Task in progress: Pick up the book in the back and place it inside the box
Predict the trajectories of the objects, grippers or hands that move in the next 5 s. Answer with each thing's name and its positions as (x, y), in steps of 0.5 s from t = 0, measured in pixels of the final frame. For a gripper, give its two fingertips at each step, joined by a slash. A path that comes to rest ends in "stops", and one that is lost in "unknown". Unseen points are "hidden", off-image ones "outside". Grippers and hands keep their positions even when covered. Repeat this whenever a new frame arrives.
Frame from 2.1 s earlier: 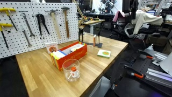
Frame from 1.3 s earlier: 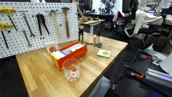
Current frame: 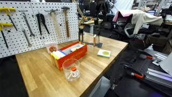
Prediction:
gripper: (104, 21)/(97, 24) (101, 21)/(94, 24) (84, 19)/(76, 22) (73, 24)/(67, 29) (71, 26)/(65, 30) (69, 26)/(64, 30) (59, 29)/(56, 33) (53, 35)/(52, 39) (54, 39)/(53, 43) (56, 42)/(55, 46) (54, 45)/(53, 47)

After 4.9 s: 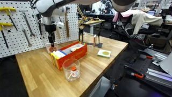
small white book with orange circle: (52, 48) (53, 48) (49, 43) (48, 38) (51, 34) (51, 31) (50, 28) (49, 25) (49, 24) (48, 23) (49, 20)
gripper: (54, 44)/(53, 47) (55, 45)/(54, 46) (52, 41)/(52, 42) (50, 35)/(50, 36) (53, 30)/(53, 31) (52, 23)/(51, 24) (52, 23)/(51, 23) (50, 22)/(49, 22) (49, 20)/(48, 21) (50, 21)/(48, 22) (49, 15)/(48, 16)

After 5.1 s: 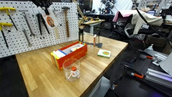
small white book with orange circle: (50, 18) (58, 19) (64, 32) (68, 42) (69, 45) stops
gripper: (50, 14)/(48, 15) (57, 14)/(56, 14) (64, 29)/(62, 30) (68, 41)/(66, 42) (69, 41)/(68, 42) (69, 40)/(65, 42) (67, 35)/(59, 40) (65, 32)/(56, 36) (65, 31)/(56, 36) (66, 33)/(57, 38) (70, 40)/(62, 46)

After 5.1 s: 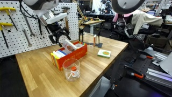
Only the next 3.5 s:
small white book with orange circle: (69, 46) (70, 46) (70, 45) (70, 44) (68, 43) (65, 42) (61, 42) (61, 44)
red box with rainbow stripes: (69, 55) (69, 55) (69, 55) (70, 54) (69, 53) (68, 52) (65, 52) (64, 51)
gripper: (70, 40)/(62, 46) (70, 43)/(66, 47) (69, 46)/(68, 47) (69, 44)/(68, 46) (66, 42)/(65, 44) (65, 43)/(64, 44) (61, 42)/(59, 42) (59, 41)/(57, 42)

